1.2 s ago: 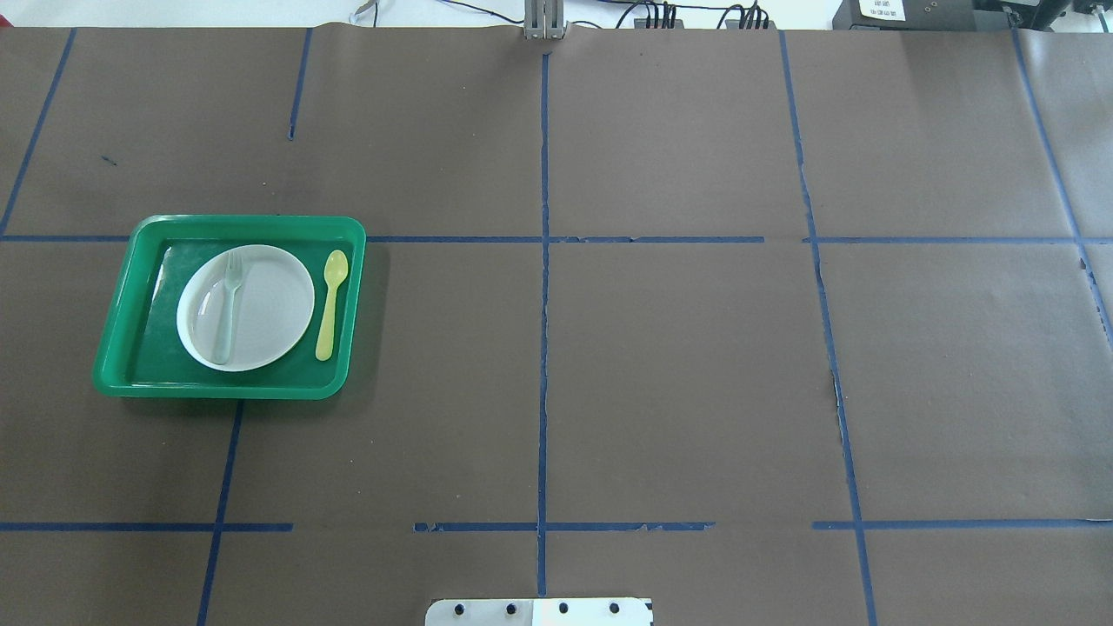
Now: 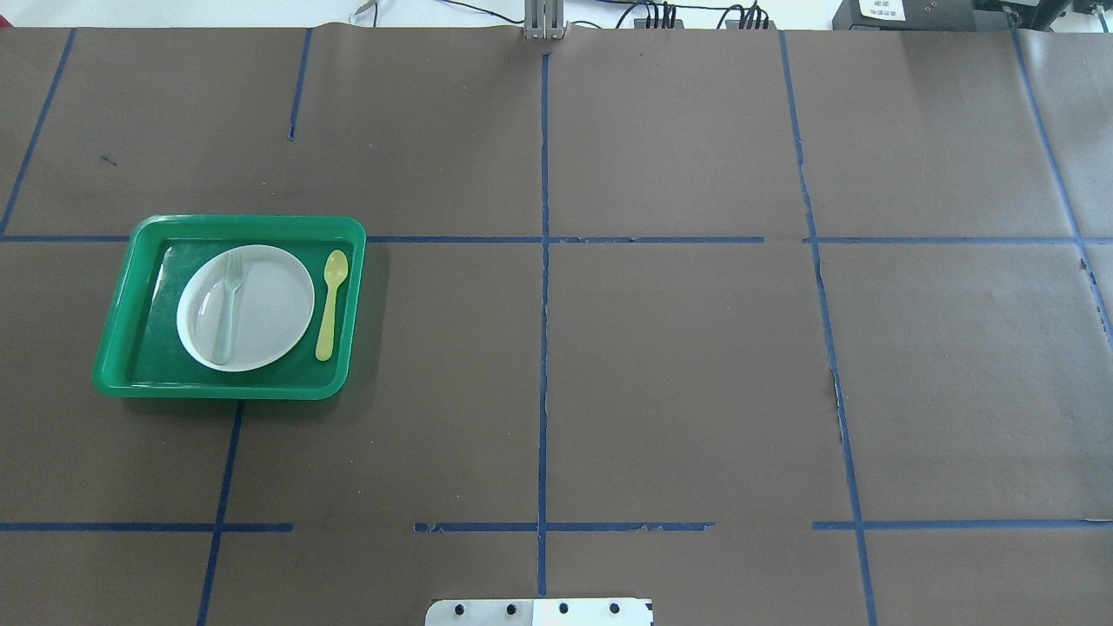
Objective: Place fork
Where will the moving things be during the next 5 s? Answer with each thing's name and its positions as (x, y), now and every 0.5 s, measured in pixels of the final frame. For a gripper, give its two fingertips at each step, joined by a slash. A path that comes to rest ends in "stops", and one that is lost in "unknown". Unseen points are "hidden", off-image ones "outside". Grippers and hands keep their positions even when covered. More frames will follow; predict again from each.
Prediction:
pale green plastic fork: (228, 308) (228, 308) (228, 308) (228, 308) (228, 308) (223, 304) (208, 301) (162, 302) (143, 308) (162, 314) (169, 317)
robot's left gripper: outside (93, 243)/(156, 247) (174, 285)/(225, 287) (208, 307)/(244, 309) (211, 312)/(241, 314) (218, 313)/(235, 314) (219, 308)/(225, 309) (151, 313)/(157, 314) (146, 316)/(152, 317) (112, 296)/(157, 301) outside/(12, 238)

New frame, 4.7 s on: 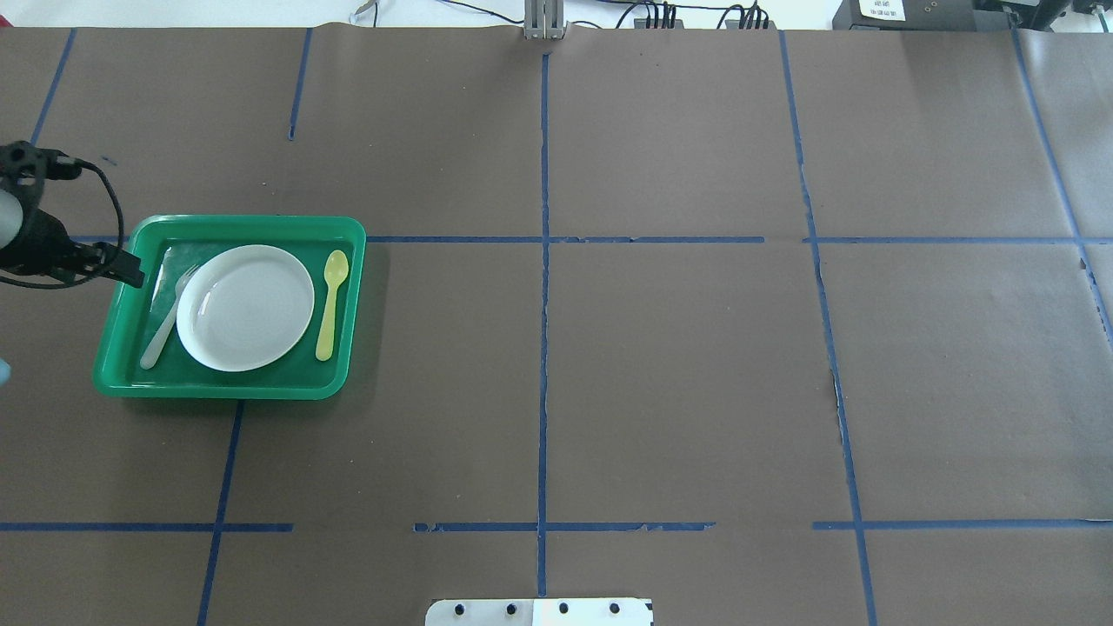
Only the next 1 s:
robot's left gripper: (72, 273)/(135, 279) outside outside

